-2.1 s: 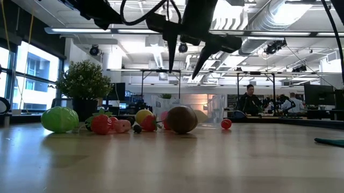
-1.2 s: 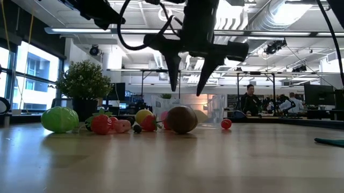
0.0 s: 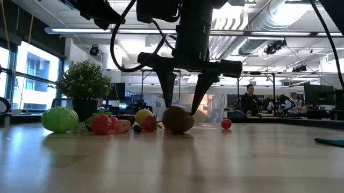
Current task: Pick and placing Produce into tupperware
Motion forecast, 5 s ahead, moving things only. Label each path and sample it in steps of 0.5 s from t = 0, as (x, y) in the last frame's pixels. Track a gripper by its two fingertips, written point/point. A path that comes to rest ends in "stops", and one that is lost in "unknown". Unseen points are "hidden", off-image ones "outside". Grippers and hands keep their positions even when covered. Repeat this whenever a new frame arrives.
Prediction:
brown kiwi: (178, 120) (182, 120) (185, 120) (185, 120) (185, 120) (184, 120) (184, 120) (181, 117) (183, 97) (188, 68) (195, 72)
robot's right gripper: (172, 109)/(194, 114) (169, 115)/(201, 121) (171, 123)/(203, 129) (173, 125)/(206, 130) (175, 125)/(202, 129) (174, 125)/(200, 129) (174, 125)/(200, 129) (171, 125)/(196, 129) (165, 95)/(188, 102) (174, 60)/(192, 67) (188, 74)/(203, 77)

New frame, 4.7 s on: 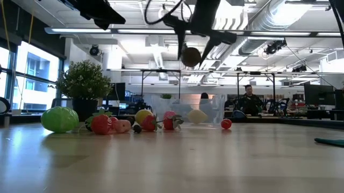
brown kiwi: (191, 57) (198, 82) (193, 106) (191, 112) (192, 113) (192, 116) stops
robot's right gripper: (182, 61)/(199, 66) (189, 86)/(204, 88) (185, 110)/(199, 111) (184, 116)/(198, 117) (183, 116)/(200, 117) (182, 113)/(200, 115) (183, 91)/(199, 93) (186, 42)/(202, 47) (220, 52)/(239, 60) (234, 81)/(248, 93) (228, 99)/(236, 102)

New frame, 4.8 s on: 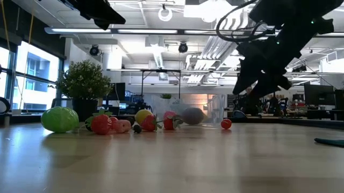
small red cherry tomato: (226, 124) (226, 124) (226, 124) (226, 124) (226, 124) (227, 124) (228, 124) (227, 105) (226, 80) (219, 33) (203, 35)
robot's right gripper: (234, 94)/(246, 101) (228, 114)/(239, 117) (223, 122)/(234, 125) (223, 124)/(233, 127) (224, 125)/(231, 126) (223, 124)/(229, 125) (226, 126)/(230, 126) (226, 126)/(229, 127) (230, 118)/(232, 120) (217, 24)/(217, 31) (202, 37)/(204, 39)

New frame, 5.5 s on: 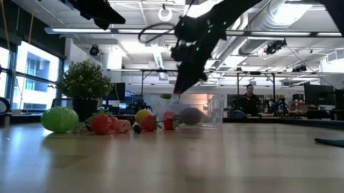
small red cherry tomato: (178, 90) (179, 114) (179, 116) (179, 118) stops
robot's right gripper: (177, 92)/(179, 93) (177, 115)/(179, 116) (176, 115)/(180, 115) (176, 115)/(180, 115) (177, 115)/(180, 115) (176, 115)/(180, 115) (176, 115)/(180, 115) (176, 115)/(181, 115) (174, 95)/(181, 97) (202, 100)/(207, 101) (214, 104)/(218, 104)

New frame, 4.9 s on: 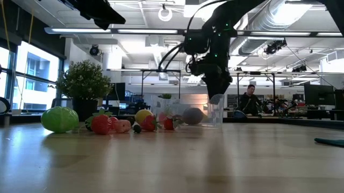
brown kiwi: (193, 116) (200, 116) stops
small red cherry tomato: (179, 120) (186, 120) (188, 120) (189, 120) (189, 120) (189, 120) (189, 120) (189, 120) (189, 120) (189, 120) hidden
clear plastic container: (188, 110) (195, 110) (198, 110) stops
pink round fruit: (164, 118) (171, 118) (173, 118) (173, 118) (173, 118) (173, 118) (173, 118) (173, 118) (173, 118) hidden hidden
robot's right gripper: (213, 104)/(217, 104) (214, 105)/(218, 104) (212, 104)/(216, 103) (204, 43)/(209, 48) (235, 17)/(240, 27) (203, 79)/(209, 86) (173, 111)/(182, 112) (169, 114)/(177, 114) (168, 120)/(177, 120) (166, 121)/(175, 122) (167, 123)/(175, 124)

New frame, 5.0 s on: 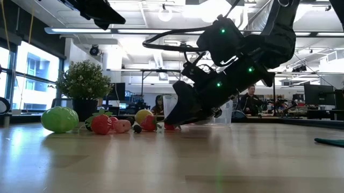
red strawberry with green leaves: (171, 123) (171, 123) (169, 119) (174, 78) (185, 60) (191, 81) (182, 102) (185, 110) (185, 114) (183, 117) (180, 119)
robot's right gripper: (167, 123)/(175, 124) (167, 123)/(174, 124) (166, 120)/(172, 121) (159, 89)/(165, 92) (187, 51)/(192, 54) (190, 85)/(195, 89) (177, 101)/(183, 102) (184, 108)/(190, 109) (181, 112)/(187, 113) (179, 111)/(187, 113) (174, 88)/(182, 91)

